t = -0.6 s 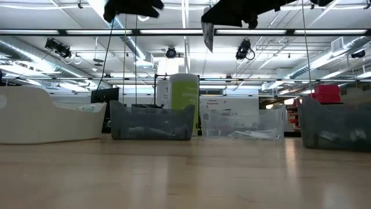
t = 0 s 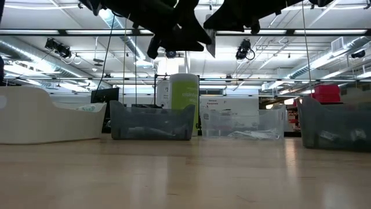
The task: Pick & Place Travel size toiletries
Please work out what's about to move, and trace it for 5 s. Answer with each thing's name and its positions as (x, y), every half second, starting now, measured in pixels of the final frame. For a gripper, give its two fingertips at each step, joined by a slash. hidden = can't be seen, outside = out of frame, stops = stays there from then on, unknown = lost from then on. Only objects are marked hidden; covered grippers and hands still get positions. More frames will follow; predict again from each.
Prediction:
small grey toiletry packet: (210, 35) (199, 46) (187, 56) (157, 96) (150, 122) (148, 129) stops
robot's left gripper: (203, 48)/(210, 42) (208, 52)/(212, 49) (181, 71)/(181, 71) (146, 110)/(146, 110) (144, 121)/(146, 122) (149, 103)/(152, 102) (165, 86)/(169, 85) (165, 86)/(169, 85) (165, 86)/(169, 85) (167, 85)/(171, 84) (172, 83)/(176, 82)
robot's right gripper: (204, 25)/(207, 27) (204, 28)/(207, 30) (205, 42)/(211, 45) (207, 46)/(213, 48) (207, 48)/(213, 50) (230, 53)/(229, 64) outside outside outside outside outside

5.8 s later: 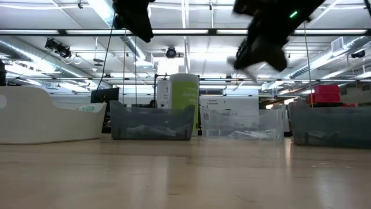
slim clear-wrapped toiletry item: (242, 69) (234, 96) (226, 123) (223, 134) stops
robot's left gripper: (149, 42)/(151, 39) (148, 42)/(150, 38) (134, 36)/(137, 33) (101, 7)/(102, 2) (90, 21)/(89, 15) (94, 39)/(93, 35) (100, 55)/(99, 52) (96, 48)/(91, 45) (91, 46)/(85, 43) (91, 44)/(84, 40) (91, 43)/(84, 39)
robot's right gripper: (236, 65)/(236, 61) (232, 107)/(235, 105) (233, 88)/(235, 88) (257, 1)/(253, 7) (280, 9)/(277, 13) (295, 34)/(293, 36) (302, 44)/(302, 44) (297, 58)/(296, 58) stops

